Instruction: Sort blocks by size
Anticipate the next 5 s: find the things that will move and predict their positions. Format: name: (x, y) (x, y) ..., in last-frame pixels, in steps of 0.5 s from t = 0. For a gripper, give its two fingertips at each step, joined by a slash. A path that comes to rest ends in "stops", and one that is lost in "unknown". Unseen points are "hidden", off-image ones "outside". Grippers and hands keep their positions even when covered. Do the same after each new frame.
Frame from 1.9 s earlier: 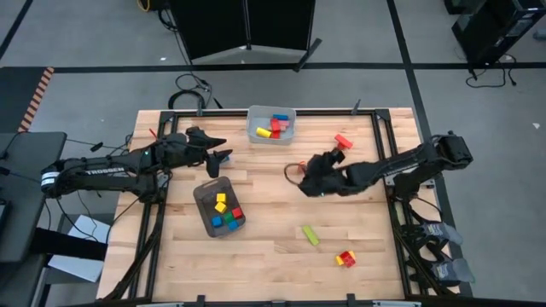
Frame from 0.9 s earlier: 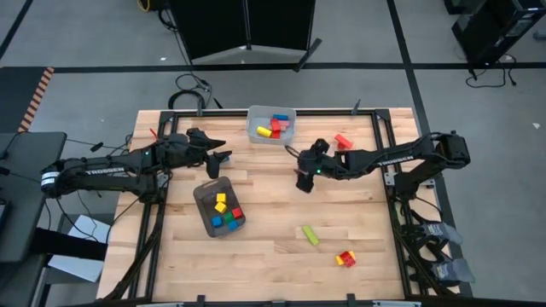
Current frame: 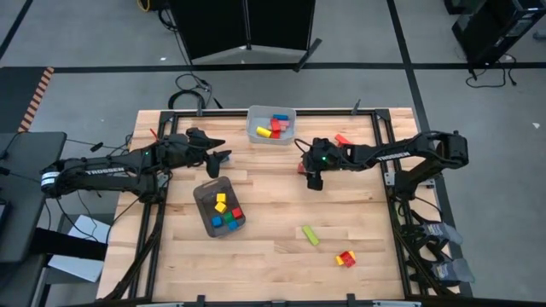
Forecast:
long red block: (302, 168) (302, 168) (302, 168) (302, 168) (302, 168) (302, 168) hidden (281, 125) (284, 128) (287, 131) (288, 131)
robot's left gripper: (226, 142)/(232, 151) (226, 141)/(232, 150) (226, 141)/(232, 150) (226, 141)/(232, 150) (226, 140)/(232, 149) (226, 141)/(232, 150) (226, 141)/(232, 150) (227, 141)/(233, 150) (230, 143)/(237, 151) (253, 165)/(255, 177) (296, 207)/(290, 220)
robot's right gripper: (299, 173)/(301, 158) (299, 172)/(300, 160) (299, 172)/(300, 160) (298, 171)/(300, 159) (294, 168)/(297, 153) (292, 173)/(294, 160) (291, 169)/(292, 166) (272, 126)/(273, 124) (269, 110)/(275, 101) (292, 123)/(298, 107) (326, 154)/(328, 139)

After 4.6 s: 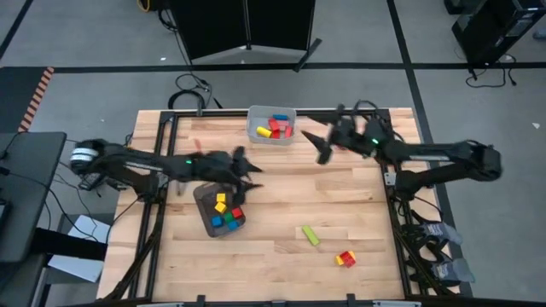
long lime green block: (311, 235) (311, 235) (311, 235) (313, 221) (316, 208) hidden hidden hidden (262, 121) stops
robot's left gripper: (263, 172)/(263, 185) (300, 213)/(294, 225) (314, 227)/(306, 238) (312, 228)/(305, 238) (311, 221)/(309, 226) (302, 149)/(304, 154) (269, 116)/(274, 122) (278, 118)/(287, 130) (264, 134)/(269, 144) (246, 148)/(248, 161) (238, 157)/(241, 169)
robot's right gripper: (301, 130)/(307, 115) (327, 157)/(329, 141) (325, 162)/(326, 146) (325, 162)/(326, 146) (325, 162)/(326, 146) (329, 170)/(329, 154) (326, 167)/(327, 151) (313, 179)/(316, 163) (327, 158)/(336, 147) (336, 145)/(345, 136) (335, 145)/(344, 136)

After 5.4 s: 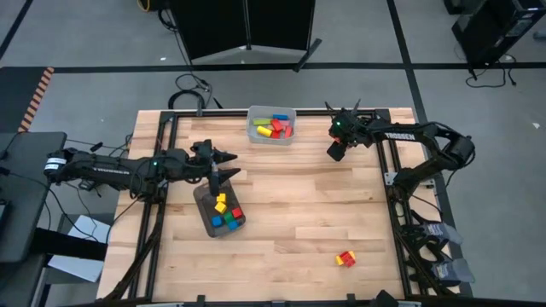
long red block: (343, 141) hidden (307, 125) (292, 124) (277, 122) stops
robot's left gripper: (238, 157)/(241, 169) (238, 158)/(241, 170) (236, 153)/(240, 164) (232, 146)/(239, 156) (218, 145)/(229, 149) (208, 137)/(222, 140) (212, 141)/(227, 143) (210, 147)/(225, 144) stops
robot's right gripper: (335, 146)/(342, 138) (333, 141)/(337, 137) (301, 126)/(304, 122) (272, 114)/(276, 109) (263, 120)/(273, 107) (256, 133)/(264, 120) (272, 128)/(280, 113) (293, 119)/(301, 103) (296, 115)/(303, 99) stops

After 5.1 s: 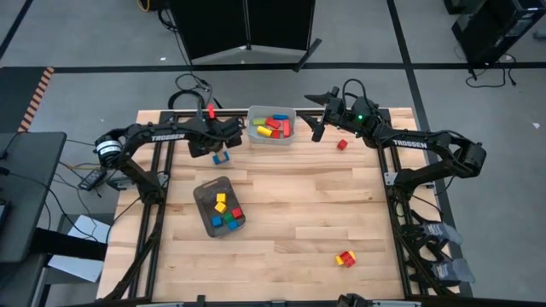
long plain wooden block: (219, 153) (219, 153) (220, 153) (220, 153) (220, 153) (228, 144) (246, 130) (265, 126) (274, 125) stops
robot's left gripper: (212, 148)/(226, 144) (212, 150)/(225, 146) (215, 149)/(223, 146) (216, 148)/(224, 146) (217, 147)/(223, 145) (223, 143)/(228, 142) (250, 119)/(255, 119) (266, 108)/(275, 111) (261, 99)/(274, 107) (239, 117)/(249, 126) (235, 140)/(244, 150)
robot's right gripper: (298, 113)/(305, 97) (298, 112)/(305, 96) (298, 112)/(305, 96) (298, 112)/(305, 96) (298, 112)/(305, 96) (298, 112)/(305, 96) (298, 110)/(306, 95) (296, 140)/(300, 123) (319, 170)/(327, 155) (334, 153)/(346, 141) (332, 196)/(336, 182)

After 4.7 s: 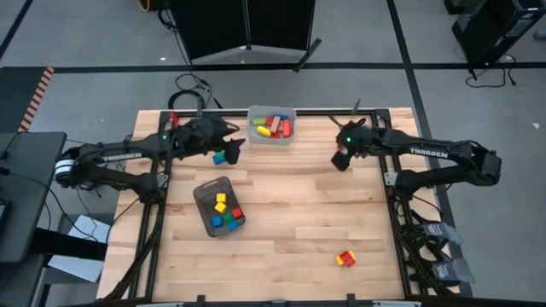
small red cube: (346, 256) (346, 256) (346, 256) (346, 256) (346, 256) hidden hidden hidden hidden hidden (251, 204)
small red cube: (349, 262) (349, 262) (349, 262) (349, 262) (349, 262) (349, 262) (349, 262) hidden hidden hidden (253, 209)
robot's left gripper: (236, 130)/(245, 139) (236, 140)/(244, 151) (235, 139)/(244, 149) (236, 139)/(245, 149) (236, 138)/(245, 148) (237, 138)/(245, 148) (237, 137)/(246, 148) (237, 137)/(246, 148) (237, 137)/(246, 148) (237, 137)/(246, 147) (232, 130)/(237, 142)
robot's right gripper: (336, 155)/(346, 144) (339, 224)/(341, 209) (356, 249)/(361, 235) (350, 262)/(361, 246) (346, 267)/(360, 250) (344, 268)/(357, 253) (345, 268)/(357, 254) (345, 267)/(354, 257) (346, 264)/(352, 257) (345, 259)/(351, 251) (269, 220)/(272, 210)

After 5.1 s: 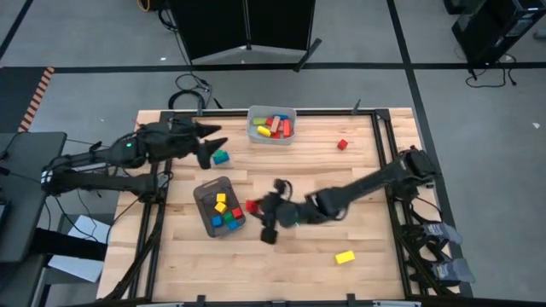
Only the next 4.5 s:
small red cube: (251, 204) (222, 206) (228, 216) stops
small red cube: (253, 209) (223, 211) (227, 221) stops
robot's left gripper: (223, 127)/(229, 138) (202, 132)/(213, 139) (214, 143)/(224, 152) (214, 143)/(221, 155) (215, 147)/(221, 161) (220, 152)/(224, 162) (219, 150)/(222, 156) (222, 161)/(224, 168) (220, 197)/(221, 205) (224, 185)/(227, 202)
robot's right gripper: (252, 214)/(255, 204) (221, 215)/(223, 205) (236, 203)/(241, 184) (272, 190)/(278, 174) (271, 191)/(278, 176) (272, 192)/(278, 177) (272, 192)/(277, 177) (272, 192)/(278, 177) (277, 217)/(278, 200) (327, 261)/(323, 238)

